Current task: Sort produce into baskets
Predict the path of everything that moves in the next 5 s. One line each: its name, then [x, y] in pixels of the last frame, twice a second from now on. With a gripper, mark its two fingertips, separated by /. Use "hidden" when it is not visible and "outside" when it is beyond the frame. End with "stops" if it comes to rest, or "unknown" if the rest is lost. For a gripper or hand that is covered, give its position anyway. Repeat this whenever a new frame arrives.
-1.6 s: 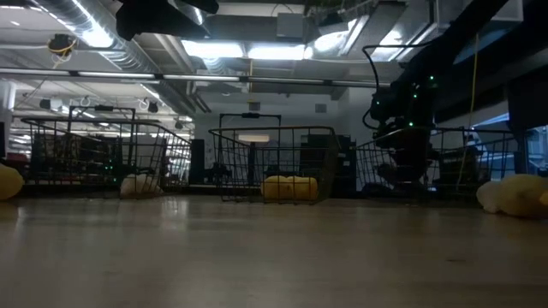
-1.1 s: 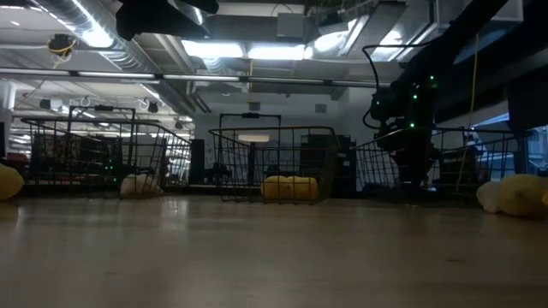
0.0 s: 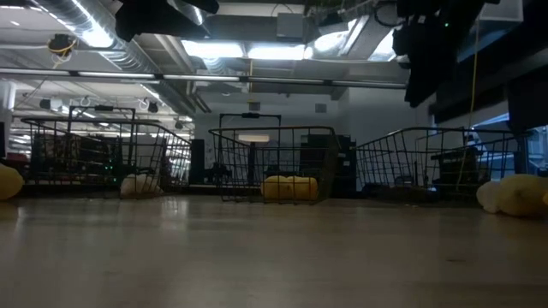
yellow lemon: [524, 196] [524, 196] [524, 196] [524, 196] [524, 196] [524, 196] [524, 196] [507, 197] [476, 196] [465, 195] [465, 195]
robot's right gripper: [406, 98]/[412, 105] [424, 90]/[427, 96] [456, 82]/[458, 89] [482, 128]/[494, 130] [500, 164]/[520, 163] [510, 161]/[528, 164] [524, 178]/[539, 180] [509, 185]/[525, 184] [453, 165]/[464, 183] [442, 131]/[424, 146] [475, 143]/[424, 149]

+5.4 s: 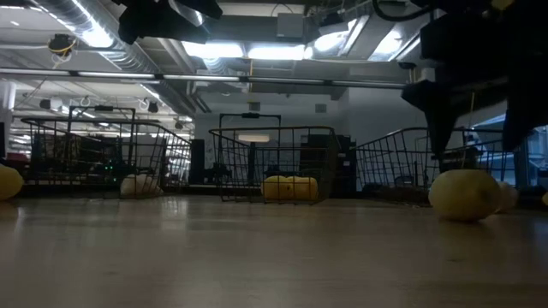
yellow lemon: [465, 195] [461, 195] [458, 195] [443, 180] [388, 124] [322, 70] [299, 117] [286, 145] [288, 145] [291, 152] [291, 167]
robot's right gripper: [506, 147]/[438, 153] [509, 182]/[435, 179] [495, 213]/[430, 202] [473, 212]/[438, 207] [387, 127]/[368, 122] [302, 70]/[302, 72] [278, 125]/[282, 127] [273, 158]/[278, 158] [273, 155]/[279, 155] [283, 156]/[290, 157] [280, 174]/[287, 175]

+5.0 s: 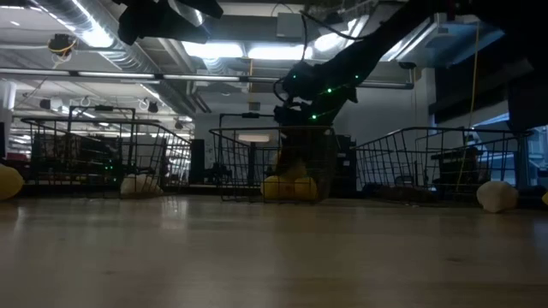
robot's left gripper: [208, 40]/[222, 16] [209, 41]/[223, 17] [209, 41]/[223, 17] [209, 41]/[222, 18] [208, 43]/[221, 23] [204, 24]/outside outside [38, 30]/outside outside outside outside
robot's right gripper: [280, 174]/[287, 175] [282, 176]/[289, 175] [279, 175]/[292, 174] [280, 103]/[292, 109] [291, 51]/[295, 70] [303, 81]/[301, 96] [297, 81]/[299, 99] [296, 84]/[299, 99] [293, 80]/[297, 96] stops

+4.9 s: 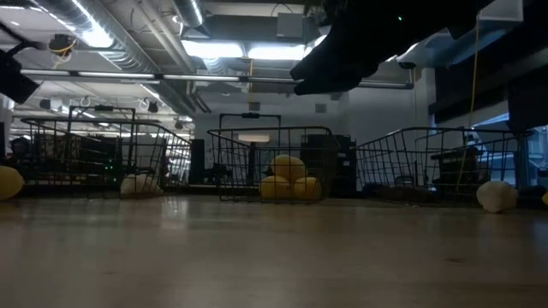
white garlic bulb: hidden hidden hidden hidden [98, 62] [134, 62] [140, 81] [137, 112] [134, 148] [128, 169] [132, 177]
robot's left gripper: outside outside outside outside [83, 93]/[95, 83] [145, 67]/[157, 61] [139, 92]/[151, 94] [136, 115]/[148, 118] [129, 156]/[142, 158] [125, 174]/[140, 176] [120, 174]/[140, 177]

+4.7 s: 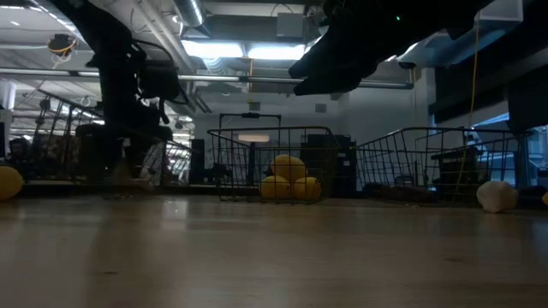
white garlic bulb: [125, 174] [137, 179] [150, 184] stops
black wire basket: [109, 149] [112, 154] [115, 158] stops
white garlic bulb: [134, 187] [146, 187] [158, 187] stops
robot's left gripper: [121, 175]/[137, 177] [120, 174]/[142, 177] [131, 148]/[152, 150] [190, 92]/[205, 79] [208, 61]/[212, 31] [161, 73]/[155, 31] outside outside outside outside outside

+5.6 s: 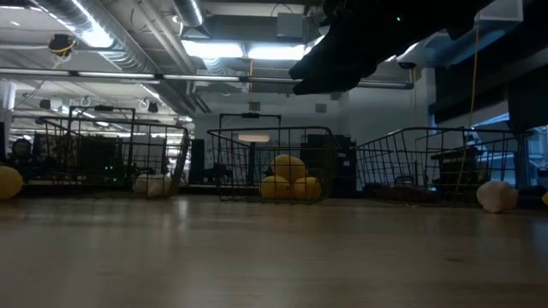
yellow lemon: hidden [3, 96] [90, 54] [200, 1] hidden hidden hidden hidden hidden hidden hidden
robot's left gripper: outside outside [113, 67]/[111, 32] [212, 10]/outside outside outside outside outside outside [214, 11]/outside [184, 98]/[195, 81]
robot's right gripper: [291, 76]/[295, 93] [290, 74]/[294, 92] [289, 65]/[291, 87] outside/[272, 39] outside/[253, 33] outside/[249, 11] outside/[249, 2] outside outside outside [245, 23]/[248, 38]

